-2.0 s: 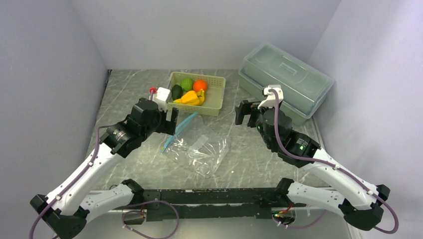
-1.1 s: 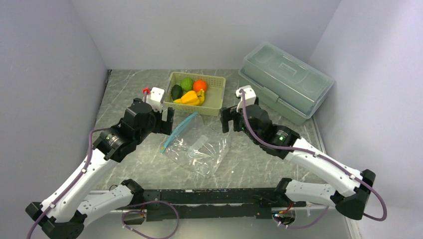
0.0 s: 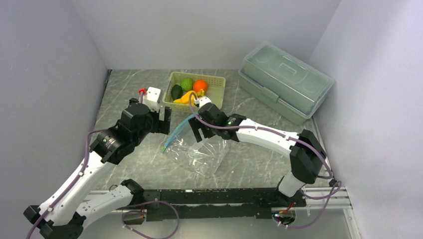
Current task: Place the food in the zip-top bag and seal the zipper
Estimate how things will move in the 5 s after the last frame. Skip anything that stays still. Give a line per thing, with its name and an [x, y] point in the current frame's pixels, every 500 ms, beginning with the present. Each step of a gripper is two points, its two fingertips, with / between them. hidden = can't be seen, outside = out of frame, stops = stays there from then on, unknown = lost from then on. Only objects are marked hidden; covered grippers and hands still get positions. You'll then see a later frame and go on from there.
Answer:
clear zip-top bag with blue zipper: [197, 145] [196, 146] [196, 146] [198, 147] [202, 146] [209, 142] [211, 139] [209, 140] [205, 144] [202, 144] [202, 142]
robot's left gripper: [148, 113]/[169, 119] [148, 113]/[169, 119] [148, 113]/[169, 119] [148, 113]/[170, 119] [149, 113]/[170, 119] [152, 114]/[172, 119] [161, 114]/[179, 117] [174, 117]/[188, 120] [183, 121]/[192, 125] [185, 126]/[192, 129] [187, 128]/[191, 130]
robot's right gripper: [195, 136]/[210, 128] [192, 142]/[204, 135] [197, 144]/[203, 140] [203, 144]/[203, 144] [207, 141]/[208, 141] [216, 140]/[216, 140] [223, 139]/[223, 139] [224, 142]/[224, 142] [220, 146]/[220, 146] [218, 145]/[218, 145] [219, 143]/[219, 143]

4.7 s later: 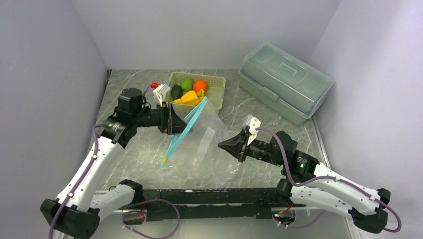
clear zip-top bag with blue zipper: [202, 143] [203, 141] [203, 139] [202, 138] [200, 137] [197, 134] [177, 129] [177, 130] [179, 134] [181, 138] [182, 141]
robot's left gripper: [186, 126]/[192, 129] [186, 130]/[190, 131] [184, 126]/[186, 126] [185, 127]/[188, 128] [186, 132]/[186, 132] [183, 129]/[183, 129] [176, 125]/[176, 125] [173, 128]/[173, 128] [180, 133]/[180, 133] [181, 133]/[181, 133] [182, 135]/[182, 135]
robot's right gripper: [218, 144]/[218, 144] [220, 142]/[220, 142] [220, 141]/[220, 141] [217, 142]/[218, 142] [215, 141]/[215, 141] [216, 141]/[217, 139] [216, 142]/[223, 133] [213, 131]/[213, 130] [199, 123]/[199, 123] [195, 121]/[195, 121] [189, 126]/[189, 126]

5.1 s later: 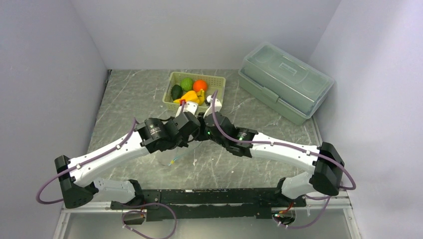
clear zip-top bag with blue zipper: [182, 143] [188, 144] [191, 144] [189, 142] [187, 141] [188, 142] [185, 141] [182, 140] [177, 136] [172, 134] [169, 135]
robot's left gripper: [183, 137]/[183, 137] [185, 137]/[185, 137] [185, 137]/[185, 137] [181, 134]/[181, 134] [181, 134]/[181, 134] [183, 135]/[183, 135] [179, 132]/[179, 132] [175, 134]/[175, 134] [167, 130]/[167, 130] [161, 128]/[161, 128] [161, 131]/[161, 131]
robot's right gripper: [189, 129]/[189, 129] [192, 135]/[199, 136] [188, 136]/[205, 139] [187, 137]/[203, 141] [187, 138]/[202, 141] [187, 137]/[199, 139] [194, 132]/[207, 132] [210, 126]/[224, 126] [222, 111]/[238, 111] [220, 100]/[234, 100] [218, 96]/[228, 96]

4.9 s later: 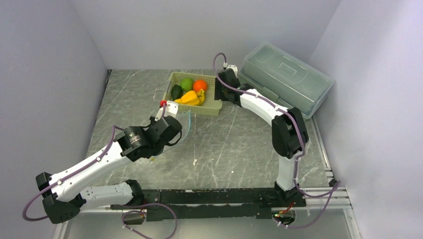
light green plastic basket: [194, 93] [194, 93] [194, 94] [195, 97] [200, 102] [208, 116] [214, 130] [214, 136] stops
yellow bell pepper: [190, 98] [190, 98] [190, 98] [192, 101] [199, 108] [211, 125] [221, 138] [226, 144] stops
yellow bananas: [192, 100] [192, 100] [192, 100] [194, 103] [200, 108] [208, 124] [216, 138] [219, 143] stops
orange fruit: [200, 86] [200, 86] [199, 86] [199, 88] [203, 93] [207, 107] [209, 119] [209, 126] stops
round bumpy green fruit: [186, 84] [186, 84] [186, 85] [185, 90] [190, 98] [195, 115] [199, 130] [200, 139] stops
dark green avocado: [176, 92] [176, 92] [175, 93] [175, 98] [180, 107] [189, 128] [197, 147] [202, 155] stops
robot's left gripper: [161, 131]/[161, 131] [160, 131]/[160, 131] [160, 131]/[160, 131] [157, 131]/[157, 131] [153, 131]/[153, 131] stops
robot's right gripper: [218, 96]/[228, 96] [219, 99]/[226, 99] [220, 99]/[225, 99] [223, 101]/[223, 101] [230, 100]/[231, 100] [239, 107]/[240, 107] [240, 115]/[241, 114] [239, 118]/[240, 117] [239, 115]/[242, 112] [241, 107]/[247, 103] [241, 116]/[252, 113]

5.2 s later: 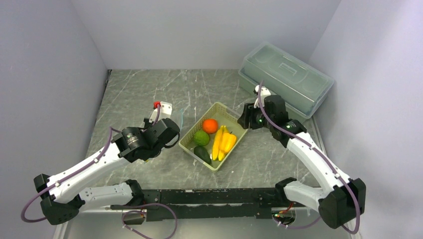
light green plastic basket: [215, 136] [215, 136] [215, 136] [217, 138] [219, 144] [227, 137] [233, 131] stops
yellow bell pepper: [228, 143] [228, 143] [228, 143] [230, 143] [234, 145] [241, 136] [246, 129] stops
yellow bananas: [221, 143] [221, 143] [221, 143] [223, 144] [227, 149] [234, 142] [239, 135] stops
orange fruit: [210, 126] [210, 126] [210, 126] [210, 130] [208, 140] [214, 134] [219, 128] stops
round bumpy green fruit: [202, 137] [202, 137] [202, 137] [203, 142] [207, 155] [214, 150] [220, 145] stops
dark green avocado: [202, 154] [202, 154] [202, 154] [207, 158] [219, 167] [228, 160] [235, 153] stops
robot's right gripper: [238, 121]/[247, 119] [242, 130]/[250, 132] [242, 132]/[250, 135] [241, 134]/[245, 136] [242, 130]/[243, 130] [247, 118]/[248, 118] [251, 116]/[252, 116] [248, 116]/[250, 116] [246, 115]/[255, 115] [245, 108]/[256, 108] [238, 121]/[250, 119]

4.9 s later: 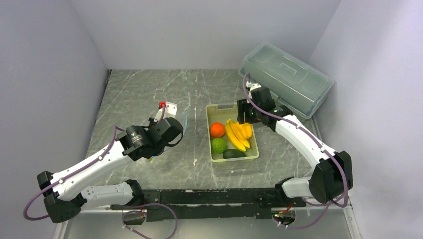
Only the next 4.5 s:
clear zip-top bag with blue zipper: [167, 135] [167, 135] [167, 135] [167, 135] [167, 135] [169, 136] [173, 138] [176, 139] stops
yellow bell pepper: [244, 130] [244, 131] [242, 131] [240, 130] [240, 129] [234, 127] [219, 127] [206, 129] [198, 132] [191, 136]
robot's left gripper: [159, 132]/[159, 132] [159, 132]/[159, 132] [159, 132]/[159, 132] [159, 132]/[159, 132] [159, 132]/[159, 132] [160, 132]/[160, 132] [170, 134]/[170, 134] [174, 134]/[174, 134] stops
robot's right gripper: [238, 119]/[251, 117] [239, 126]/[252, 124] [236, 128]/[249, 125] [236, 129]/[247, 126] [236, 129]/[247, 126] [235, 125]/[246, 123] [221, 127]/[231, 123] [205, 127]/[214, 124] [194, 126]/[203, 124] [189, 133]/[199, 131]

